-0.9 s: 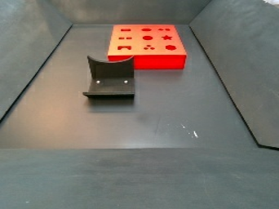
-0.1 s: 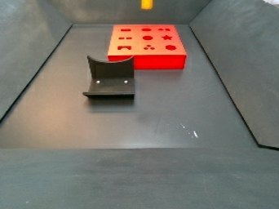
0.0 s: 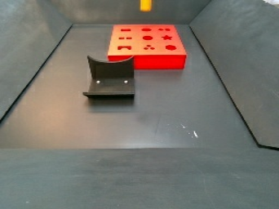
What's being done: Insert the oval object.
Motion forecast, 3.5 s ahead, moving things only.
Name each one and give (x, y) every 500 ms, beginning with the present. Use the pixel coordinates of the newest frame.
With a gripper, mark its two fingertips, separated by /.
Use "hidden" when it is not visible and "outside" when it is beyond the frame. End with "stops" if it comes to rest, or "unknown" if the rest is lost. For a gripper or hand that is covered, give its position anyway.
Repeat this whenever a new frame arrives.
yellow oval peg: (146, 0) (144, 5) (145, 9) (146, 12) (147, 15) (147, 19) (147, 26) (147, 29)
robot gripper: outside outside (139, 4)/(152, 4) (140, 7)/(153, 7) (140, 11)/(153, 10) (141, 14)/(153, 13) (141, 21)/(153, 20) (141, 24)/(153, 24)

